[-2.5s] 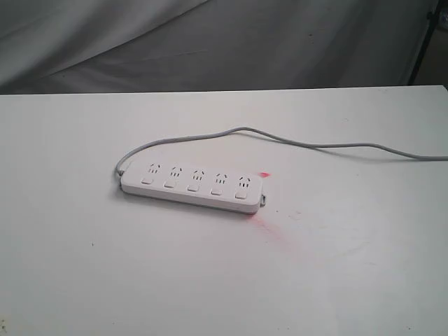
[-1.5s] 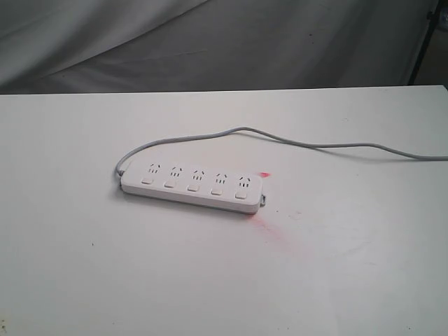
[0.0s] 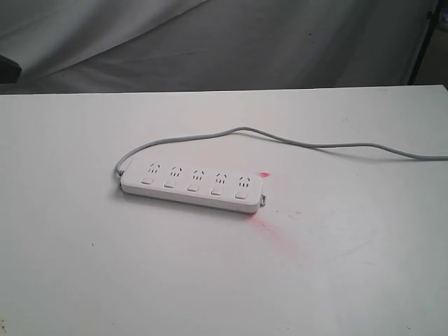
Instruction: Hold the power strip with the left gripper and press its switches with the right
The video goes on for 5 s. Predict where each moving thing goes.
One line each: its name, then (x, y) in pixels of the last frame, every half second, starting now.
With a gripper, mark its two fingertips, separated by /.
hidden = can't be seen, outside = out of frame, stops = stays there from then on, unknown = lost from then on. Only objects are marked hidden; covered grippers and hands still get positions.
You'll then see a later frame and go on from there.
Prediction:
robot's left gripper: (7, 51)/(7, 51) (86, 107)/(86, 107) (114, 131)/(113, 144) (119, 114)/(118, 153) (127, 126)/(121, 165) (138, 135)/(129, 171) (146, 147)/(138, 182) (145, 149)/(138, 184) stops

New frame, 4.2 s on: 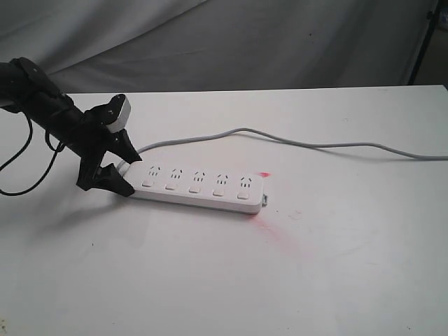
robot's right gripper: outside outside outside outside outside outside outside outside outside outside (265, 137)/(265, 137)

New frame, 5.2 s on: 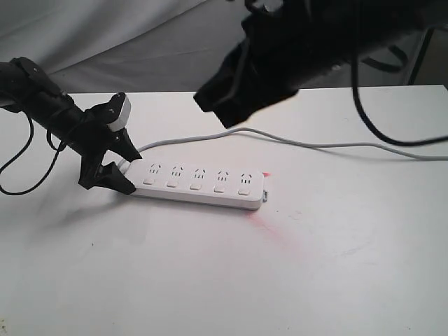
robot's right gripper: (237, 83)/(237, 83) (175, 107)/(175, 107) (180, 145)/(180, 145) (179, 143)/(190, 127) (179, 138)/(190, 119) (180, 144)/(190, 125) (179, 148)/(189, 129) (181, 152)/(191, 133) stops

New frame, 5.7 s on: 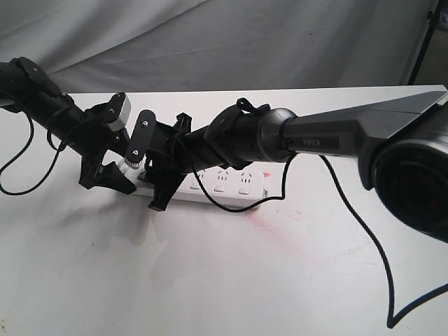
robot's right gripper: (181, 157)/(190, 138) (183, 160)/(192, 140) (183, 153)/(191, 133) (195, 144)/(204, 123) (198, 152)/(207, 131) (200, 157)/(208, 137) (201, 155)/(210, 135) (202, 158)/(211, 138) (205, 164)/(213, 144) (204, 163)/(213, 143) (219, 152)/(228, 131)

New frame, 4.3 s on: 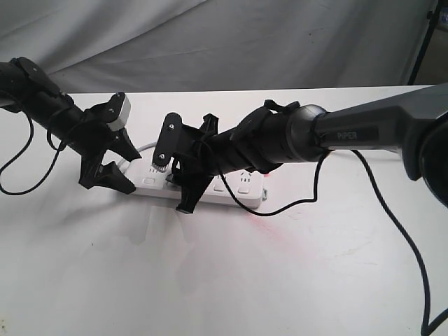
robot's right gripper: (205, 167)/(213, 147) (201, 143)/(210, 122) (222, 159)/(231, 138) (223, 161)/(233, 140) (224, 165)/(234, 145) (223, 166)/(233, 147) (225, 170)/(234, 150) (222, 149)/(232, 129) (243, 157)/(254, 136) (243, 166)/(254, 146) (244, 170)/(255, 151)

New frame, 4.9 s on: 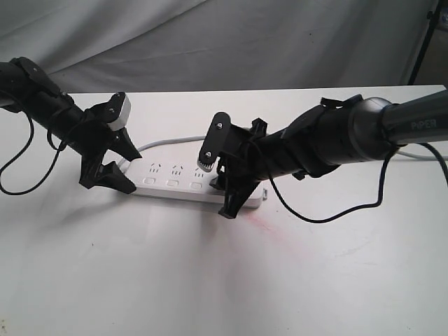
robot's right gripper: (244, 170)/(255, 150) (244, 172)/(255, 152) (247, 178)/(256, 158) (246, 181)/(256, 162) (248, 156)/(259, 135) (269, 161)/(281, 141) (269, 172)/(280, 153) (269, 175)/(280, 155) (269, 174)/(281, 154) (269, 176)/(281, 157) (268, 178)/(280, 160)

